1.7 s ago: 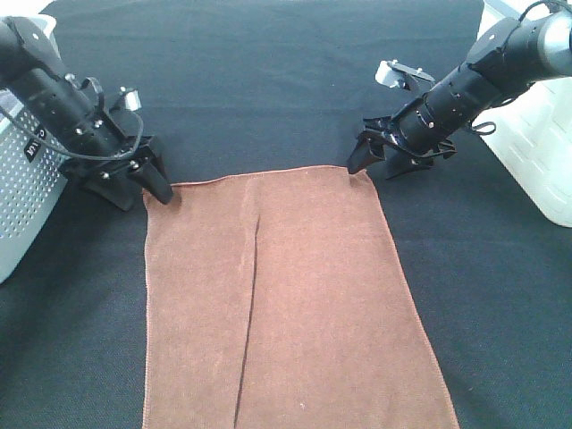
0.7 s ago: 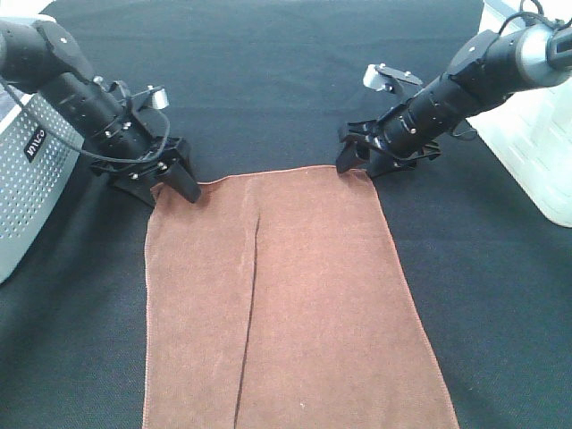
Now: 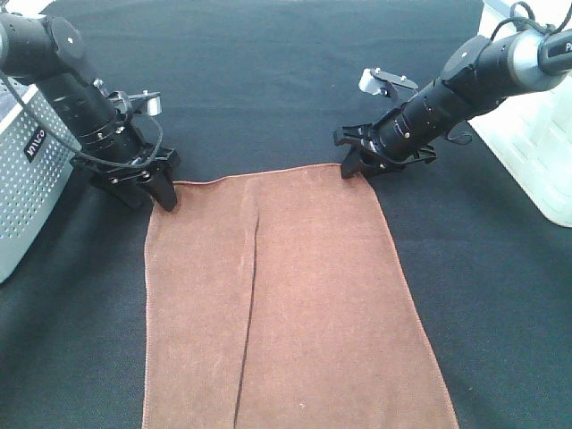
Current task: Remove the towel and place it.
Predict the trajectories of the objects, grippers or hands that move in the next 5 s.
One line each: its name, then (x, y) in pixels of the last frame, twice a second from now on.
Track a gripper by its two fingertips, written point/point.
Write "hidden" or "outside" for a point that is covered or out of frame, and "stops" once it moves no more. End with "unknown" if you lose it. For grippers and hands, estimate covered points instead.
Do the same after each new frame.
brown towel: (286, 313) (286, 313) (287, 311) (288, 305) (290, 300) (297, 284) (301, 275) (302, 271) (302, 276) stops
left gripper: (171, 208)/(138, 206) (182, 202)/(149, 203) (188, 189)/(158, 193) (185, 169)/(166, 173) (182, 149)/(173, 153) (193, 119)/(188, 122) (214, 96)/(207, 99) (226, 94)/(218, 97) (232, 107)/(222, 110) (231, 114)/(216, 112) (233, 118)/(213, 103)
right gripper: (345, 175)/(361, 174) (345, 175)/(361, 174) (347, 171)/(362, 171) (353, 161)/(364, 161) (359, 150)/(366, 152) (355, 100)/(362, 104) (345, 81)/(353, 84) (340, 81)/(349, 85) (340, 101)/(349, 104) (342, 107)/(354, 108) (341, 108)/(359, 101)

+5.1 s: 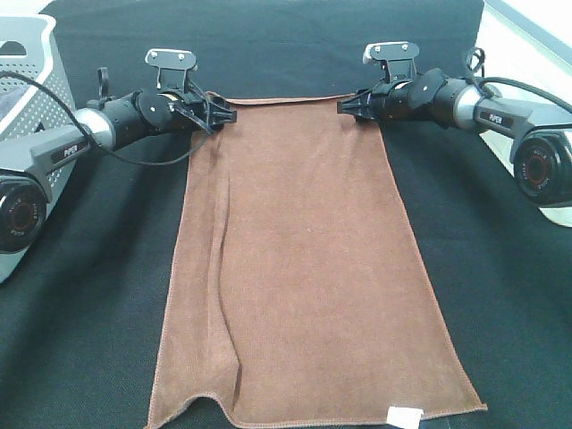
left gripper: (233, 118)/(213, 102) (223, 107)/(204, 103) (212, 97)/(195, 104) (218, 57)/(195, 64) (225, 18)/(197, 24) outside outside outside (98, 59)/(29, 55) outside outside
right gripper: (341, 108)/(359, 100) (341, 97)/(360, 98) (341, 85)/(360, 95) (351, 52)/(368, 63) (365, 19)/(382, 29) (394, 19)/(428, 15) (432, 32)/(469, 27) (492, 67)/(516, 93) (527, 76)/(529, 143) outside outside

